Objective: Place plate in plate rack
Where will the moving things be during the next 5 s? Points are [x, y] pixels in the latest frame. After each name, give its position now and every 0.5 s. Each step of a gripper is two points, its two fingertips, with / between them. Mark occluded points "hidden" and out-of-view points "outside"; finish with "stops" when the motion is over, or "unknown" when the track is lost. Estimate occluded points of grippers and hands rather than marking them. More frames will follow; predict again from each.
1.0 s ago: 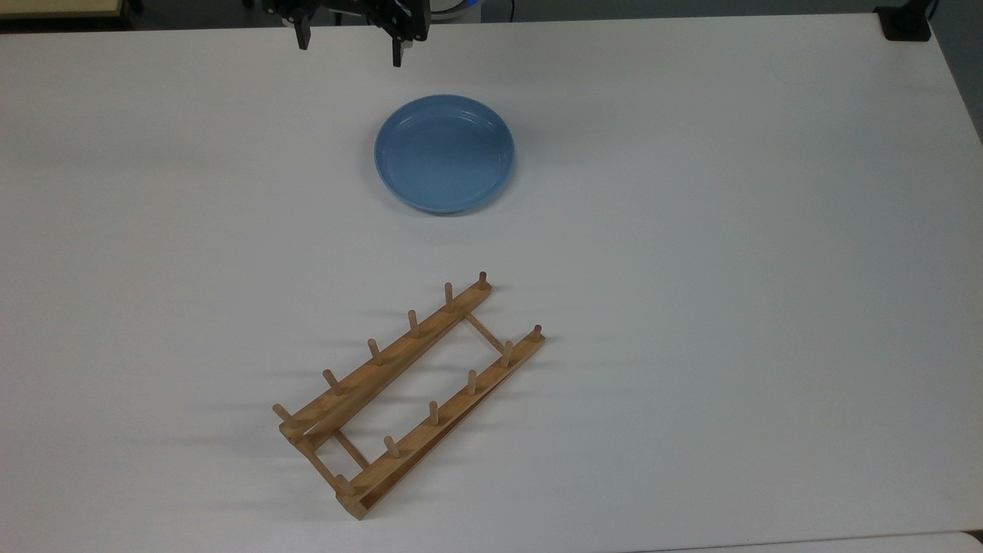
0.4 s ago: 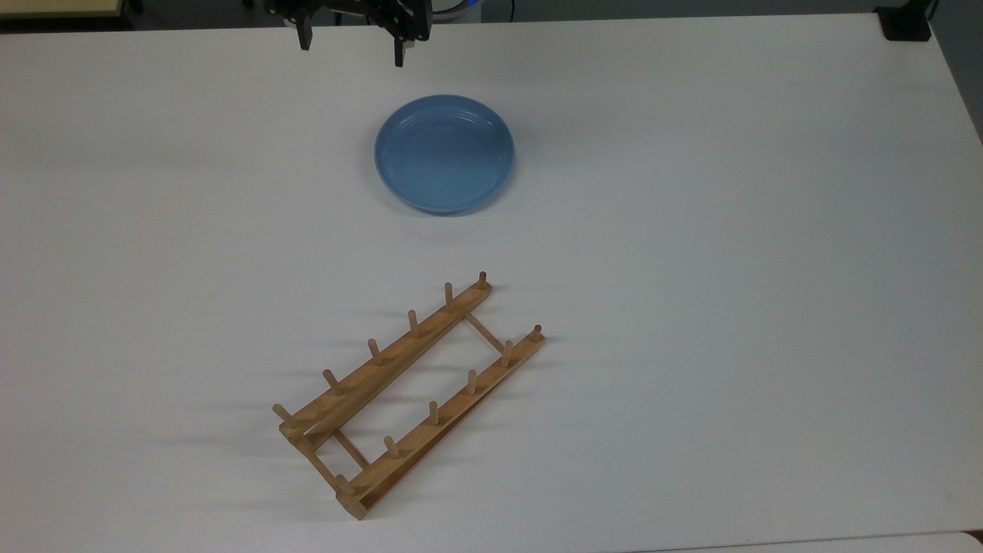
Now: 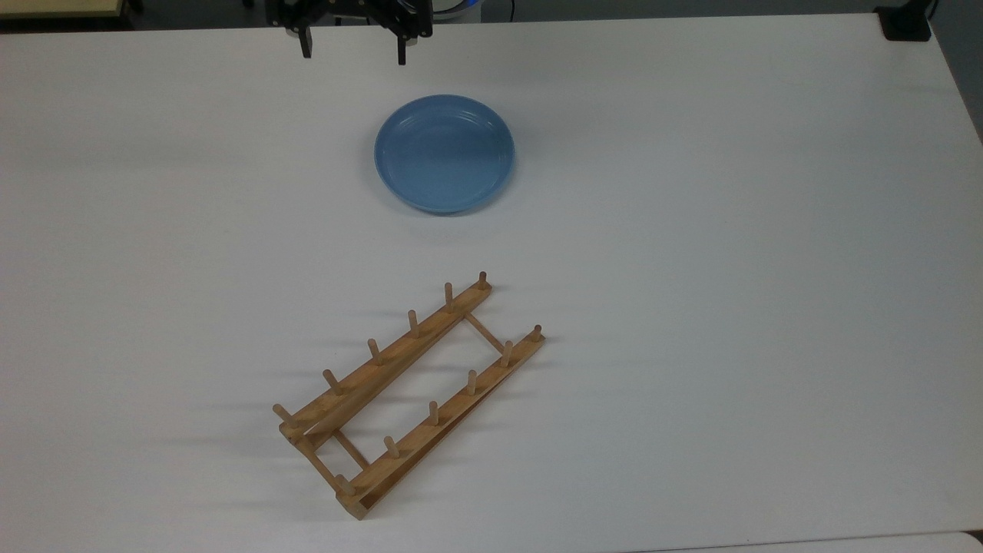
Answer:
blue plate: [444, 154] [444, 154] [445, 153] [451, 152] [457, 168] [462, 193] [466, 218] [430, 275] [410, 320] [404, 338] [391, 348]
gripper: [314, 56]/[399, 62] [341, 133]/[413, 120] [371, 179]/[420, 166] [385, 188]/[405, 183] [388, 191]/[394, 190] [381, 195]/[385, 195] [390, 185]/[395, 185] [332, 218]/[337, 220] [315, 266]/[321, 267] [316, 290]/[321, 291] [295, 289]/[300, 291]

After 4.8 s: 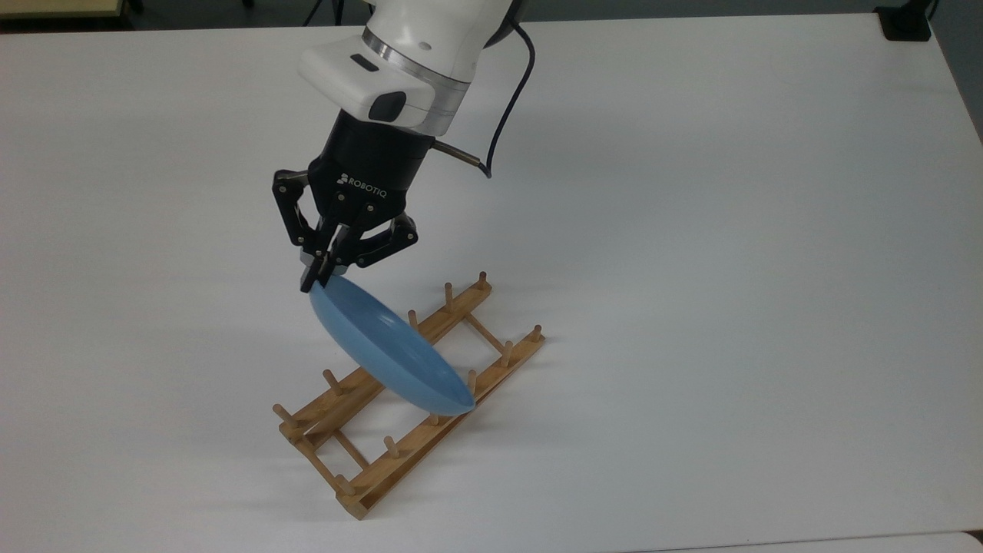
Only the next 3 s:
blue plate: [393, 344] [388, 355] [406, 353] [416, 356] stops
gripper: [307, 289]/[311, 291] [303, 294]/[308, 296] [332, 299]/[342, 303] [314, 283]/[376, 308] [345, 252]/[433, 286] [384, 135]/[470, 147] [329, 55]/[413, 60]

